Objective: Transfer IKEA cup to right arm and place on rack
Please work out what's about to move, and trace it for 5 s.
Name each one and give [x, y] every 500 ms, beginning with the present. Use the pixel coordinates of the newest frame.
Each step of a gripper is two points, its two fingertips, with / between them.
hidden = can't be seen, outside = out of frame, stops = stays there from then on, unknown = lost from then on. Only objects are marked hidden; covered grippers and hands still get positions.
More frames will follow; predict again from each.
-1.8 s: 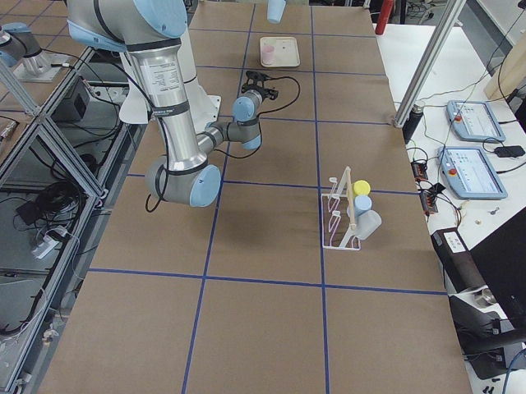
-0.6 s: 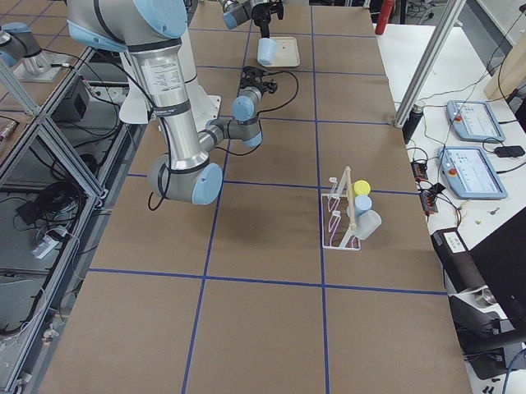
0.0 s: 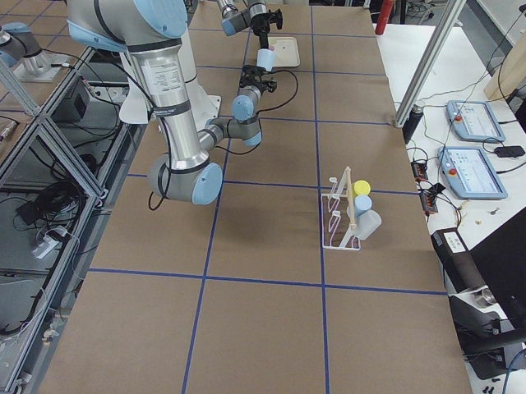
light blue cup: [265, 61] [265, 64] [264, 67] [263, 70] [266, 72] [283, 79] [299, 96] [314, 129] [329, 162] [339, 189] [339, 200]
robot's left gripper: [267, 60]/[267, 60] [264, 65]/[264, 65] [263, 68]/[263, 68] [263, 70]/[263, 69] [263, 70]/[263, 68] [270, 64]/[269, 58] [274, 52]/[271, 51] [278, 47]/[275, 48] stops
robot's right gripper: [253, 76]/[272, 79] [253, 75]/[272, 78] [253, 75]/[271, 78] [254, 75]/[271, 78] [258, 78]/[273, 80] [269, 84]/[283, 86] [291, 97]/[306, 99] [306, 122]/[322, 122] [324, 170]/[343, 163] [336, 199]/[353, 187] [337, 213]/[352, 200]

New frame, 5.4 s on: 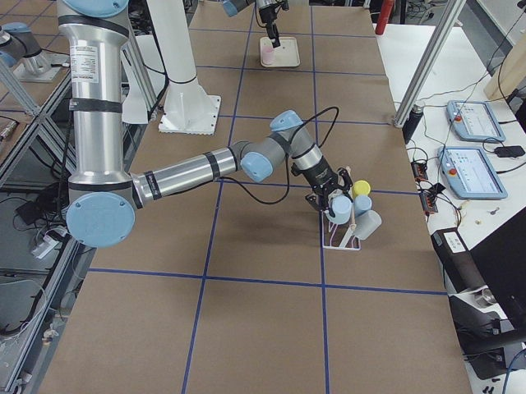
light blue cup: [339, 209] [338, 211] [336, 213] [336, 217] [336, 220] stops
robot's left gripper: [279, 47]/[276, 48] [279, 48]/[276, 49] [279, 49]/[276, 50] [279, 50]/[276, 51] [279, 50]/[276, 51] [279, 48]/[276, 50] [281, 39]/[277, 43] [280, 34]/[276, 41] [276, 33]/[272, 39] [276, 36]/[272, 42] [275, 41]/[274, 42]
robot's right gripper: [334, 216]/[350, 203] [329, 216]/[344, 203] [330, 219]/[344, 206] [331, 221]/[345, 208] [328, 221]/[346, 205] [332, 199]/[352, 182] [315, 166]/[337, 157] [289, 131]/[310, 133] [279, 117]/[299, 122] stops

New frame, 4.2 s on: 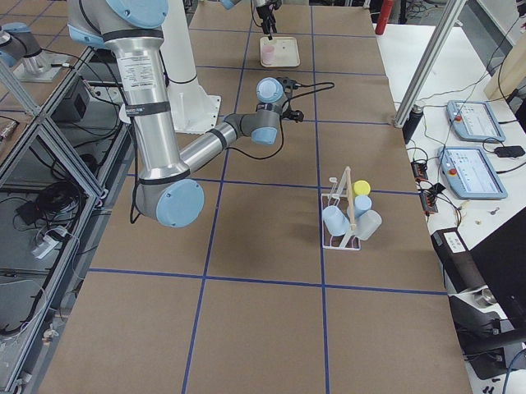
cream white cup: [275, 44] [275, 44] [275, 44] [277, 37] [281, 28] [282, 35] [283, 43] [277, 55] [271, 67] [269, 69] [267, 71]
robot's left gripper: [276, 34]/[272, 40] [275, 39]/[273, 42] [274, 41]/[274, 41] [280, 29]/[280, 29] [287, 17]/[287, 17] [287, 23]/[287, 23] [284, 40]/[284, 40] [280, 55]/[280, 55] [272, 64]/[272, 64] [267, 69]/[267, 69] [266, 70]/[266, 70]
robot's right gripper: [277, 116]/[297, 120] [276, 115]/[296, 120] [276, 115]/[295, 120] [274, 112]/[294, 117] [265, 104]/[285, 108] [259, 98]/[277, 101] [256, 92]/[275, 95] [255, 85]/[273, 89] [255, 82]/[273, 86] stops

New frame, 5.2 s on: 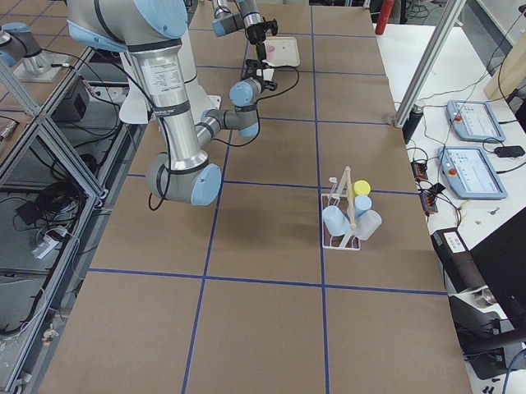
cream white cup: [266, 72] [268, 75] [270, 77] [284, 88] [301, 104] [315, 128] [329, 152] [335, 168] [336, 178] [336, 187] [336, 191]
robot's left gripper: [266, 70]/[266, 70] [266, 70]/[266, 70] [267, 66]/[267, 62] [275, 52]/[273, 51] [280, 33]/[276, 36] stops
robot's right gripper: [256, 78]/[273, 82] [258, 78]/[272, 81] [260, 82]/[273, 85] [274, 98]/[287, 101] [292, 112]/[306, 114] [309, 134]/[325, 130] [326, 163]/[342, 153] [334, 184]/[350, 172] [333, 190]/[349, 178] [333, 194]/[348, 182] [333, 198]/[348, 186]

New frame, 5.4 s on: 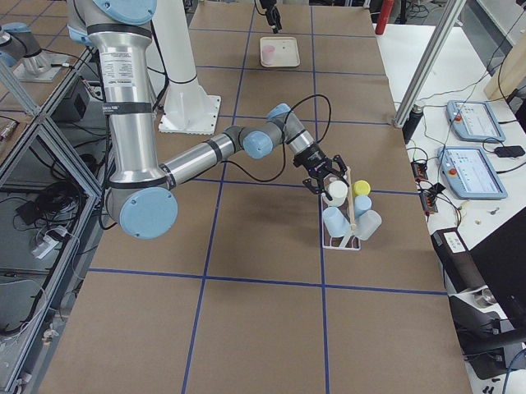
robot's left gripper: [281, 30]/[277, 34] [281, 31]/[277, 34] [281, 31]/[277, 34] [281, 30]/[277, 34] [282, 23]/[277, 29] [282, 26]/[277, 32] [276, 38]/[273, 43] [273, 43]/[270, 48] [272, 47]/[272, 47] [273, 46]/[273, 46] [276, 39]/[276, 39]
robot's right gripper: [332, 200]/[347, 188] [332, 202]/[346, 190] [331, 203]/[346, 191] [330, 196]/[349, 180] [322, 176]/[342, 161] [304, 150]/[325, 146] [287, 129]/[305, 133] [284, 126]/[302, 131] [284, 127]/[302, 131] [283, 127]/[301, 131] [279, 120]/[297, 124]

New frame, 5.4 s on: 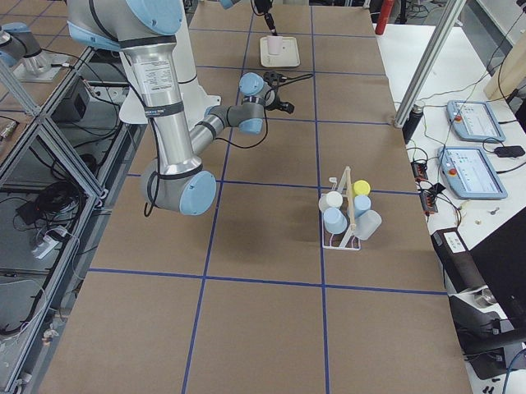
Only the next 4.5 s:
pink cup: [275, 45] [271, 51] [267, 57] [263, 63] [259, 68] [258, 71] [259, 73] [261, 76] [264, 79] [267, 82]
robot's left gripper: [277, 38]/[277, 38] [277, 40]/[277, 40] [271, 49]/[271, 48] [266, 60]/[266, 60] [261, 65]/[261, 65] [261, 70]/[261, 70] [262, 72]/[262, 72] [262, 72]/[262, 72] [263, 71]/[262, 69] [269, 66]/[267, 62]
robot's right gripper: [272, 107]/[290, 111] [261, 94]/[279, 97] [253, 86]/[271, 88] [249, 84]/[268, 86] [249, 83]/[267, 86] [249, 83]/[268, 86] [249, 83]/[268, 85] [250, 82]/[267, 85] [252, 82]/[265, 84] [256, 86]/[269, 88]

